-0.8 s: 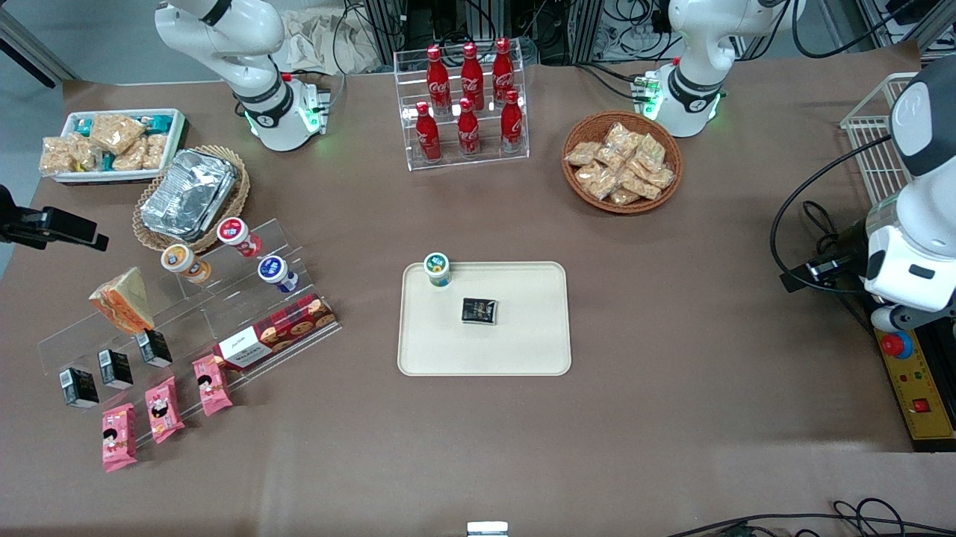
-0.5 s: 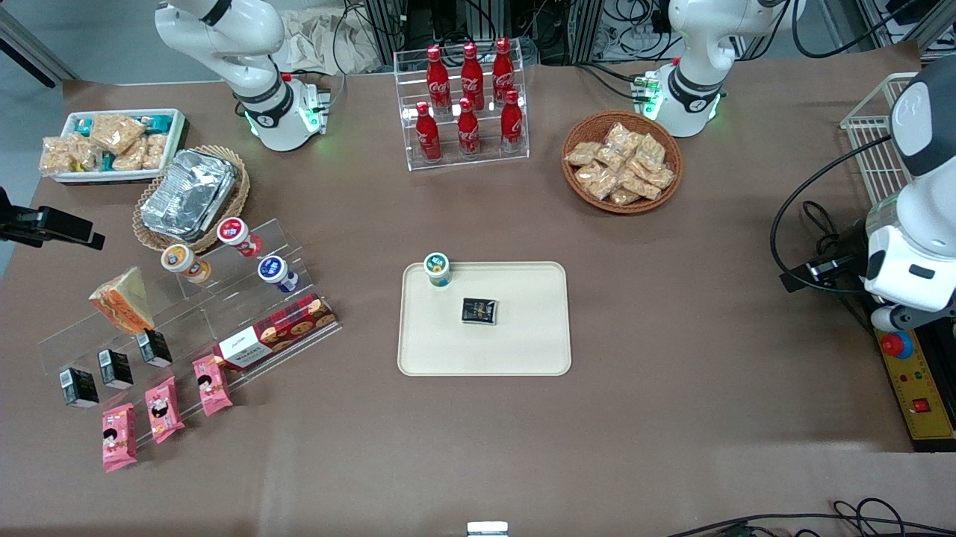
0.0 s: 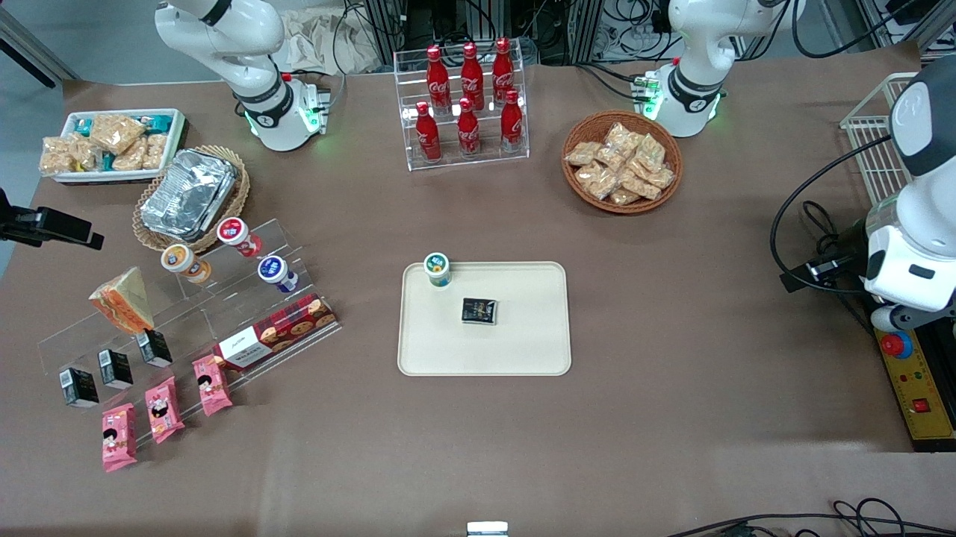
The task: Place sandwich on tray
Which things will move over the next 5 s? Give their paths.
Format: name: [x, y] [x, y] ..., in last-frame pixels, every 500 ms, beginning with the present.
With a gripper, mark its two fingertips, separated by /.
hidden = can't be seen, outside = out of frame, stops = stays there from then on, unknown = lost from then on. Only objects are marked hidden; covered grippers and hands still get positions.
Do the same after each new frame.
wrapped triangular sandwich: [124, 300] [124, 300] [124, 300] [124, 300] [124, 300] [124, 300] [124, 300] [125, 300] [111, 303] [117, 305] [206, 308]
gripper: [46, 241]/[100, 243] [45, 241]/[98, 245] [35, 260]/[87, 260] [50, 289]/[100, 281] [75, 300]/[121, 287] [95, 302]/[138, 288] [103, 304]/[143, 290] [107, 302]/[135, 292] [92, 309]/[115, 299] [82, 305]/[101, 295] [188, 307]/[203, 291]

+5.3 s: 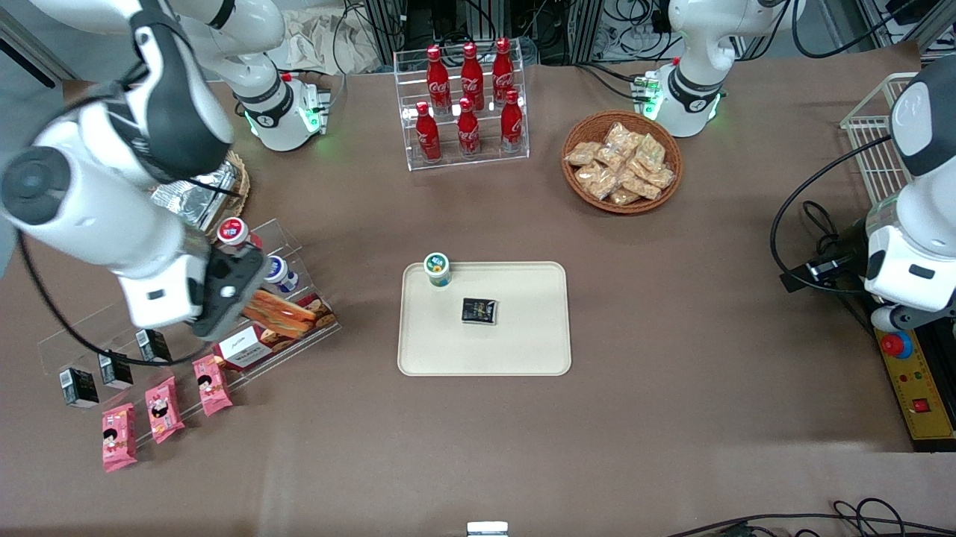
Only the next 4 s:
wrapped triangular sandwich: [278, 312] [399, 319] [426, 335] [451, 351] [457, 352] stops
gripper: [254, 315]/[269, 295] [375, 325]/[385, 304] [430, 338]/[435, 319] [435, 359]/[440, 341] [448, 359]/[452, 342] [456, 357]/[462, 334] [442, 372]/[458, 333] [355, 351]/[387, 310] [234, 310]/[285, 283]

